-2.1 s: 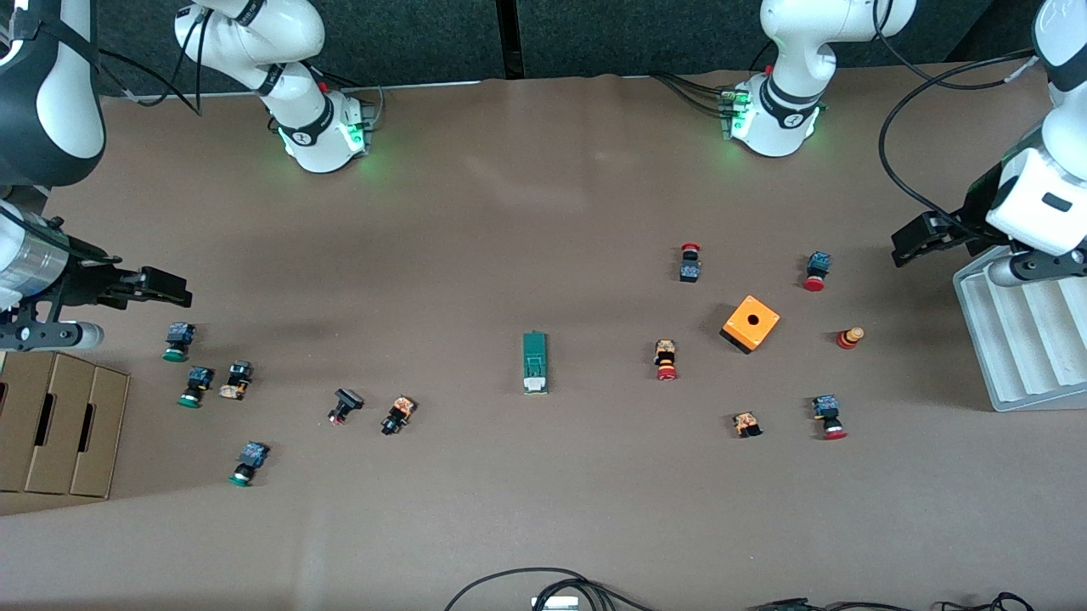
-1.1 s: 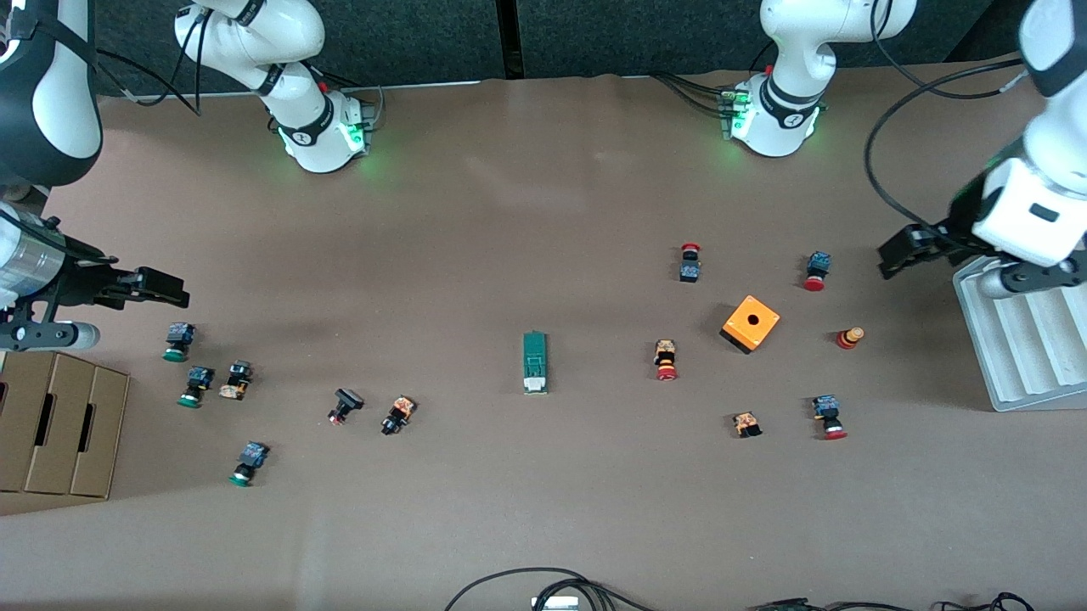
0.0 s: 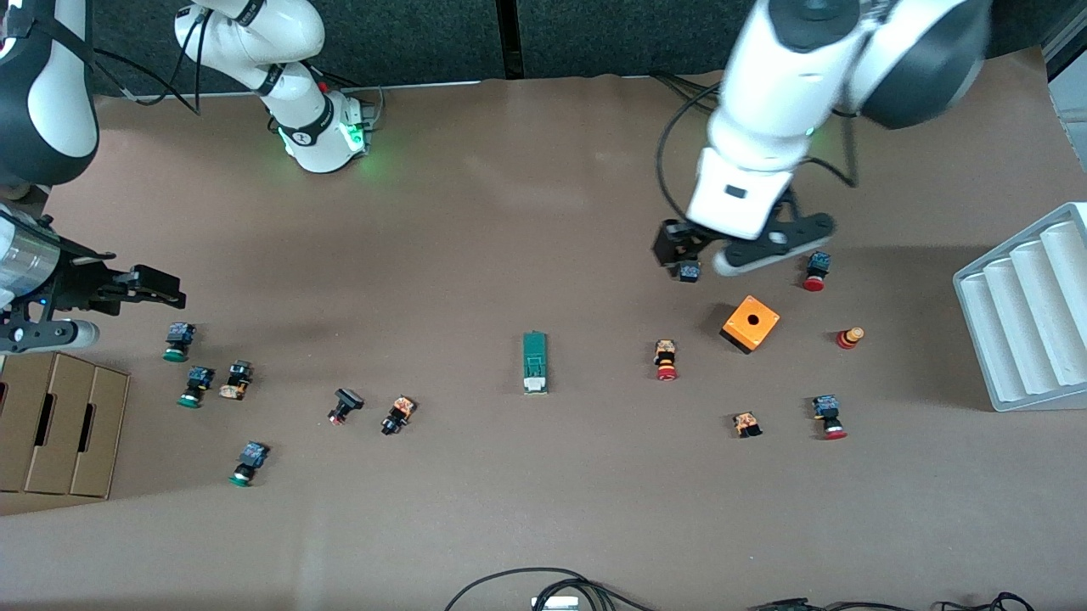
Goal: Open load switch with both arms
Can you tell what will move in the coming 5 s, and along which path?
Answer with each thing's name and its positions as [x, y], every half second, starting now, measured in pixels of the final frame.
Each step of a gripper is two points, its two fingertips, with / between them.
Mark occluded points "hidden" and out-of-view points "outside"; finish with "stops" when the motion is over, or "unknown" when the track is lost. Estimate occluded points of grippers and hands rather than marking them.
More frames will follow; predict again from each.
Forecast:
robot's left gripper: [674, 272]/[732, 252] [592, 292]/[647, 276] [548, 317]/[601, 311] [524, 316]/[573, 306] [517, 328]/[559, 321] [508, 343]/[548, 339] [511, 339]/[546, 336] [515, 348]/[549, 346] stops
robot's right gripper: [121, 309]/[182, 304] [164, 332]/[217, 321] [200, 348]/[249, 333] [203, 382]/[253, 353] [230, 393]/[279, 358] [238, 410]/[283, 368] [293, 424]/[329, 376] [363, 426]/[390, 377] [388, 428]/[413, 380] [434, 422]/[452, 375] [476, 413]/[489, 367]

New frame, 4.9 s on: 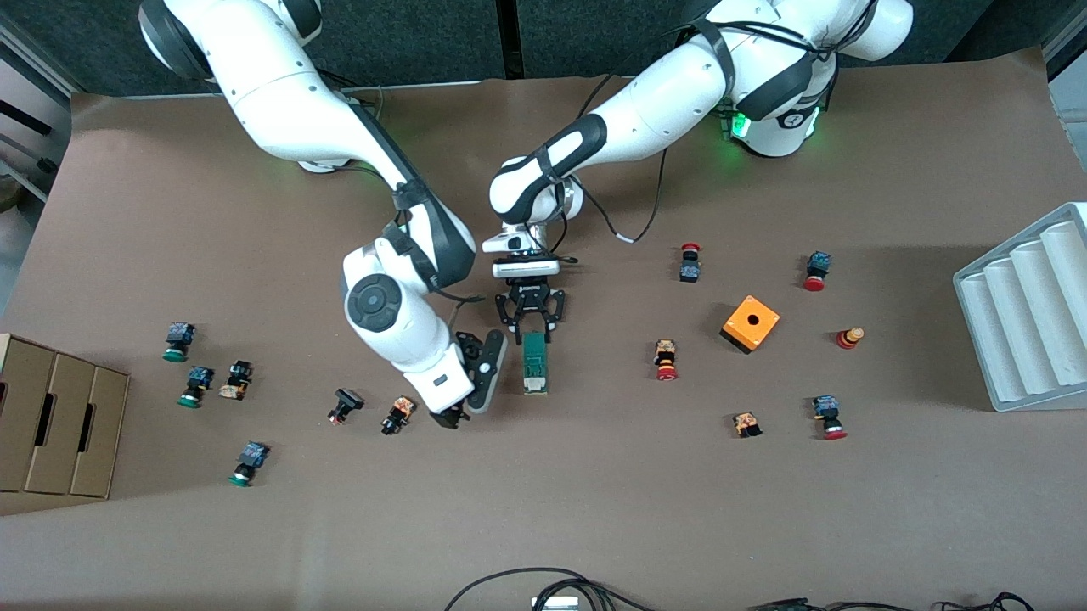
robot's right gripper: [465, 416]/[480, 370] [491, 411]/[502, 367] [512, 406]/[520, 361] [525, 408]/[532, 366] [531, 406]/[536, 370] [532, 404]/[536, 375] [532, 403]/[536, 377] stops

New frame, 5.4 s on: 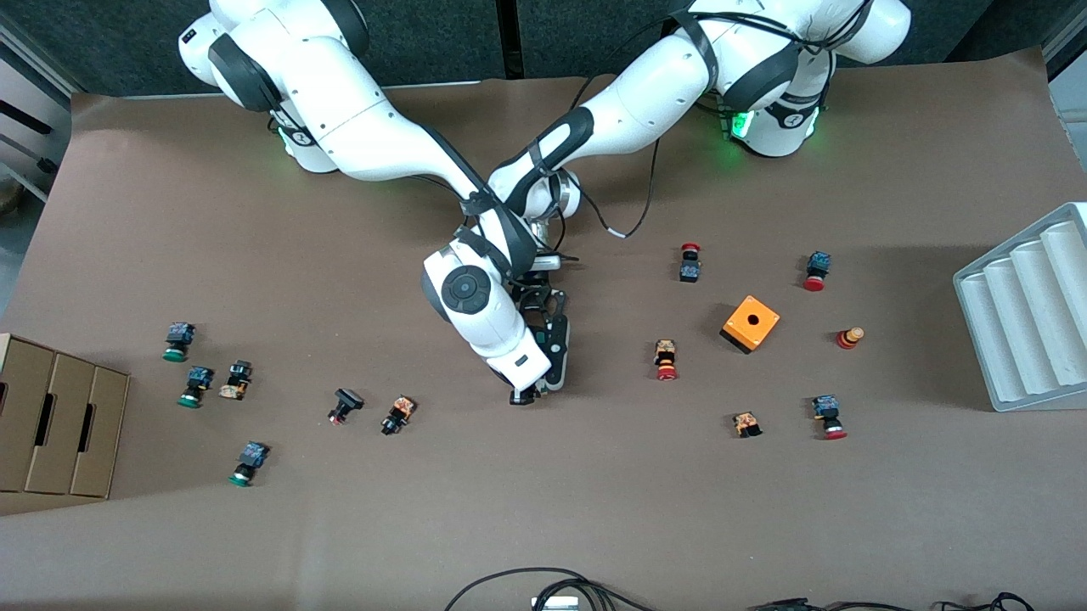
robot's right gripper: [535, 395]/[538, 378] [534, 394]/[537, 377] [533, 392]/[535, 375] [533, 391]/[536, 374] [533, 387]/[536, 370] [533, 383]/[535, 366] [531, 380]/[534, 363] [535, 375]/[538, 358] [535, 372]/[538, 355] stops

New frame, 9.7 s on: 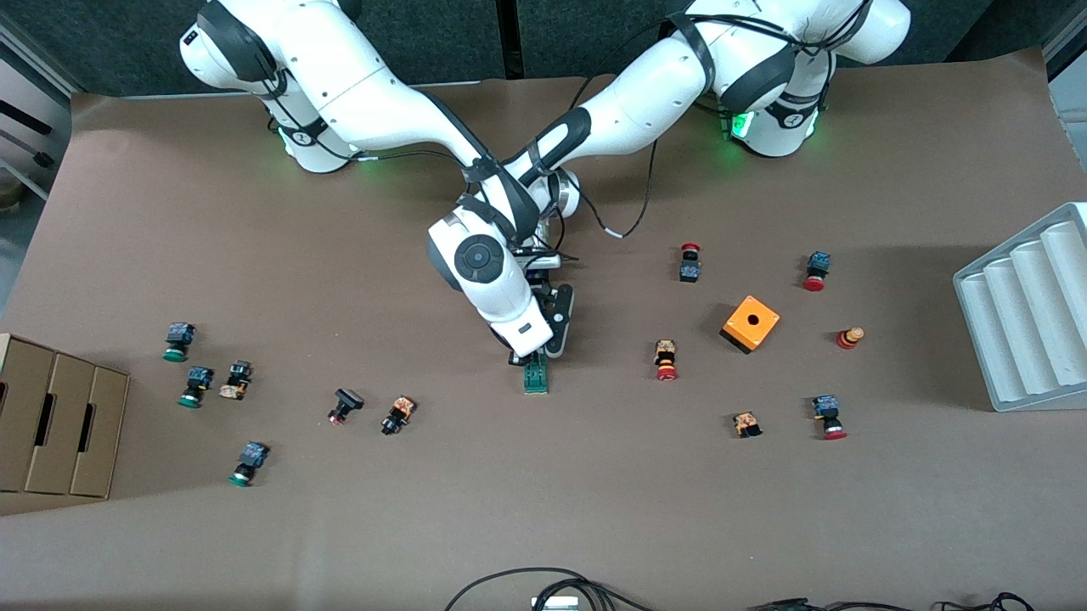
robot's left gripper: [524, 346]/[546, 344] [524, 346]/[546, 344] [524, 346]/[546, 344] [524, 346]/[546, 344] [519, 344]/[551, 342] [514, 340]/[556, 337] [511, 333]/[553, 328] [509, 324]/[551, 316] [513, 314]/[554, 305] [536, 302]/[568, 293] [549, 292]/[570, 294]
robot's right gripper: [533, 353]/[536, 340] [533, 353]/[536, 340] [533, 353]/[536, 340] [532, 359]/[538, 336] [524, 360]/[535, 317] [510, 358]/[525, 312] [497, 344]/[528, 302] [450, 334]/[499, 302] [384, 342]/[439, 320] [282, 356]/[336, 347] [207, 358]/[260, 349]

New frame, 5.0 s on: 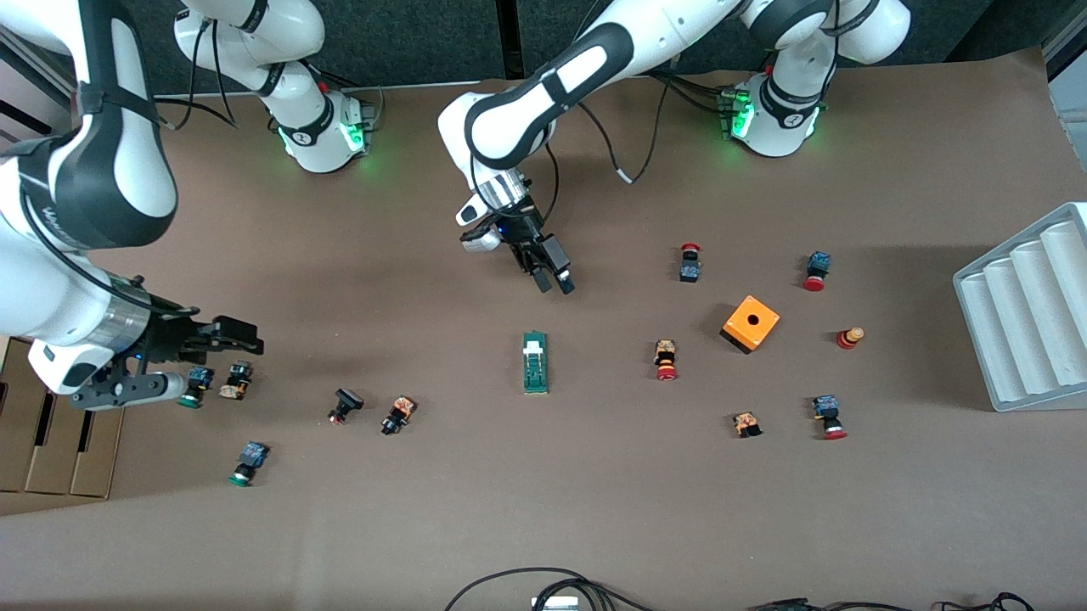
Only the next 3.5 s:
robot's left gripper: [549, 292]/[570, 294] [575, 295]/[603, 310] [616, 303]/[666, 328] [691, 329]/[752, 345] [776, 305]/[845, 313] [838, 277]/[907, 276] [883, 257]/[952, 251] [880, 249]/[947, 243]
robot's right gripper: [207, 358]/[259, 349] [150, 346]/[208, 341] [102, 339]/[161, 338] [111, 339]/[170, 336] [105, 335]/[165, 333] [106, 326]/[165, 327] [101, 312]/[161, 313] [84, 292]/[145, 294]

